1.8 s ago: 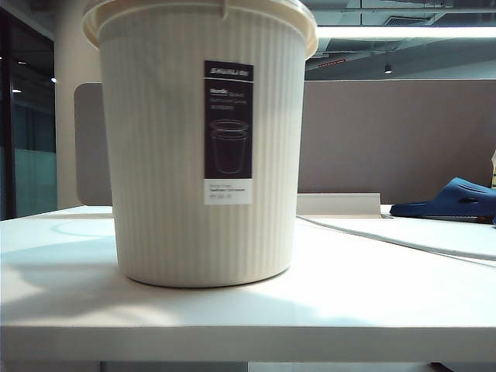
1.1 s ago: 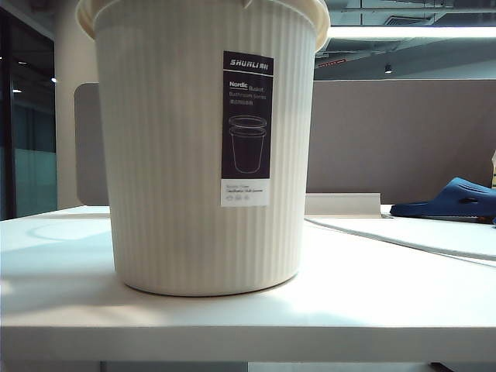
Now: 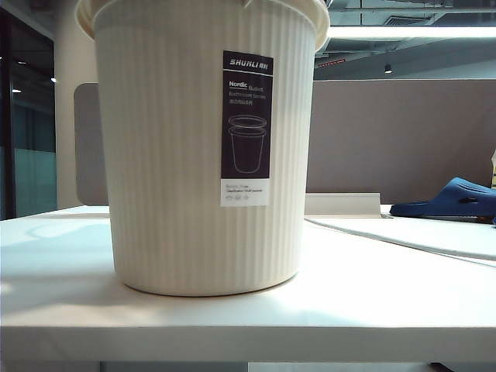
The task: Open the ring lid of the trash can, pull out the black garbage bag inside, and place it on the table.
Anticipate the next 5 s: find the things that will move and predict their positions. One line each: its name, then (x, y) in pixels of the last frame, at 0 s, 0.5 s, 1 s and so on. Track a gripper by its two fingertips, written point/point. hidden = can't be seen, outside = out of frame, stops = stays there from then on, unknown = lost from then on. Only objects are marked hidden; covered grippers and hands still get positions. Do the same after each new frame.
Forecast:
black garbage bag: hidden hidden hidden hidden hidden (374, 4) (397, 14) (433, 31) (441, 48) (451, 74) (447, 105)

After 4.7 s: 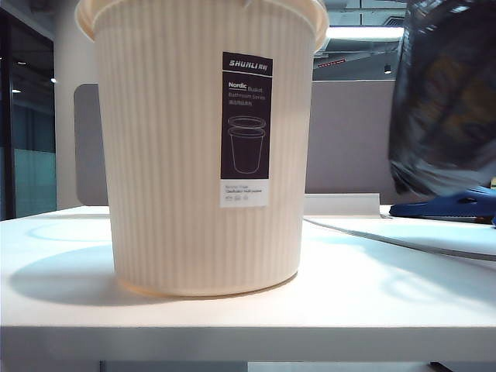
black garbage bag: (459, 84) (441, 117) (428, 121) (429, 130) (430, 131) (430, 139) (430, 142) (432, 144) (435, 147) (439, 149) (440, 150)
robot's right gripper: outside outside outside outside outside (421, 11)/(422, 10) (420, 18)/(426, 16) (413, 23)/(442, 10) (429, 10)/outside outside outside

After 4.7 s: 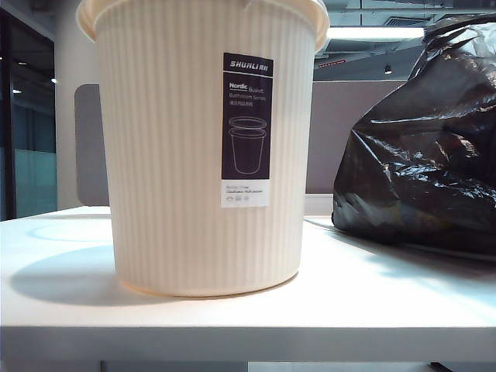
robot's left gripper: outside outside outside outside outside outside outside (30, 1)/outside (40, 78)/(45, 70) (39, 128)/(44, 121) (32, 156)/(38, 151)

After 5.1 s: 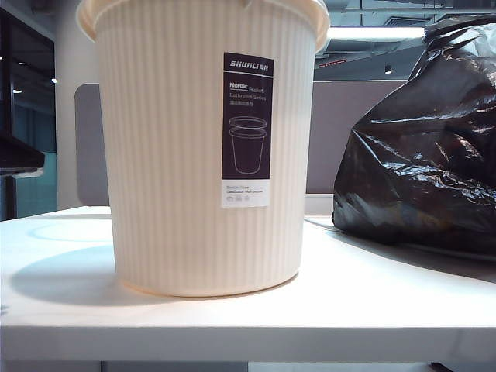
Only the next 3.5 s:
robot's left gripper: (31, 157)/(37, 152) (21, 190)/(28, 187) (22, 195)/(24, 194) (21, 195)/(23, 194) (21, 195)/(23, 194) (10, 177)/(13, 176) outside outside

